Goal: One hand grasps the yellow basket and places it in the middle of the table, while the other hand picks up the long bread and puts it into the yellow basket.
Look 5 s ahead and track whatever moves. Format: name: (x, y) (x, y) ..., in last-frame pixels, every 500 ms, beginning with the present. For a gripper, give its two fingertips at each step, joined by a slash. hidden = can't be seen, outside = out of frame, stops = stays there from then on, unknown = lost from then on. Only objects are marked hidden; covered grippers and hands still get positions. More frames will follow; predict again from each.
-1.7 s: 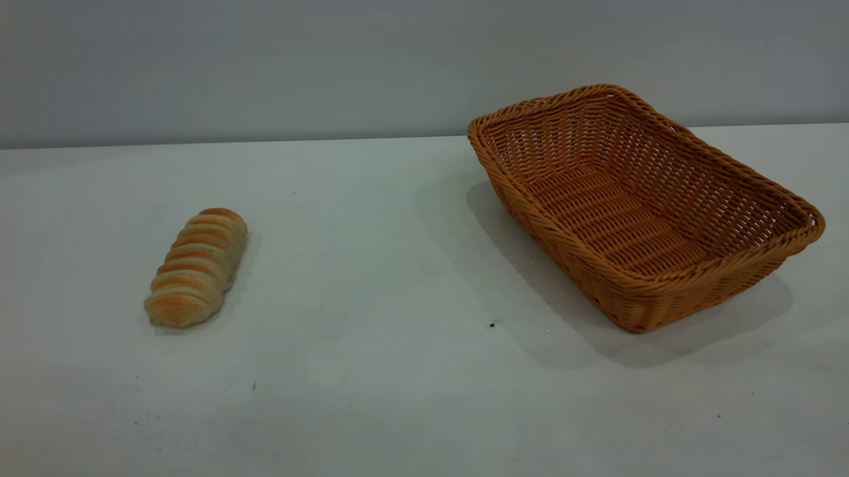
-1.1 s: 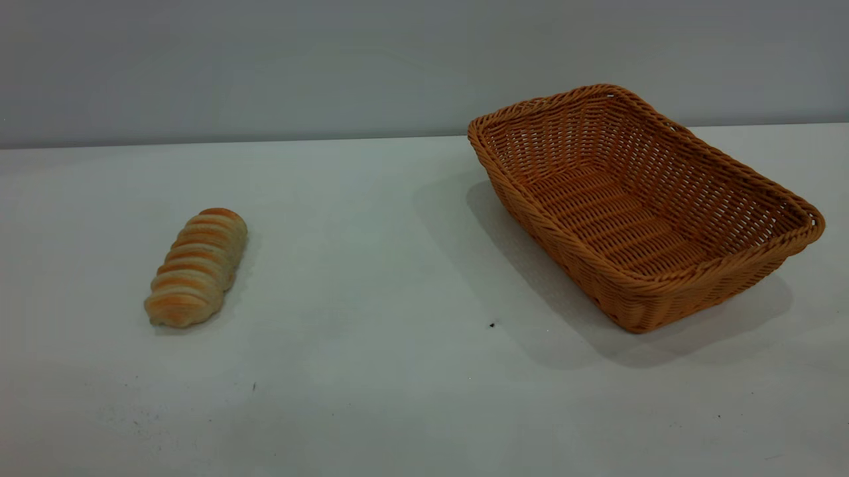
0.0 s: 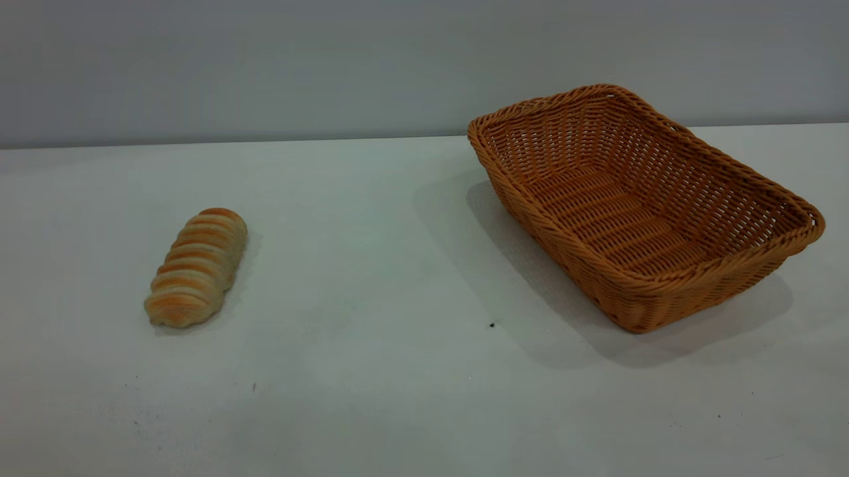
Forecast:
yellow wicker basket: (641, 208) (641, 208) (641, 208) (641, 208) (641, 208) (641, 208) (633, 210) (584, 222) (534, 235) (500, 244) (476, 252)
robot's right gripper: outside outside outside (794, 191)/outside (724, 197)/(783, 224) (715, 258)/(773, 283) (700, 257)/(754, 282) (698, 268)/(732, 286) (700, 262)/(710, 265) (612, 238)/(622, 240) (577, 219)/(622, 228)

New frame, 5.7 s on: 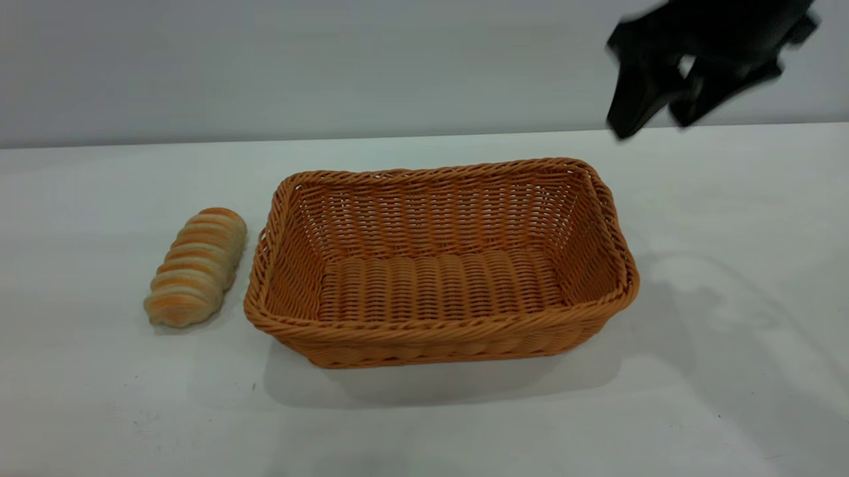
long ridged bread: (196, 268) (196, 268) (196, 268) (196, 268) (196, 268) (190, 259) (159, 217) (241, 121) (372, 157) (412, 216) (418, 245)
robot's left gripper: outside outside (33, 176)/(84, 174) (112, 219)/(156, 219) (168, 252)/(205, 253) (178, 271)/(202, 274) (149, 259)/(152, 259) (205, 85)/(208, 85) (385, 147)/(387, 148) (397, 177)/(426, 184) (300, 116)/(349, 134)
robot's right gripper: (618, 128)/(676, 119) outside outside outside outside outside outside outside outside outside outside

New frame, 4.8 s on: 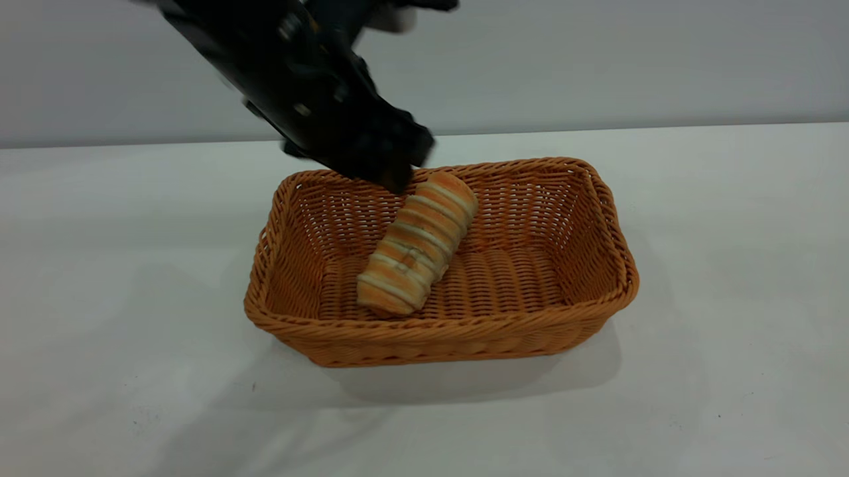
robot's left gripper: (362, 170)/(409, 186) outside outside outside outside outside outside outside outside stops

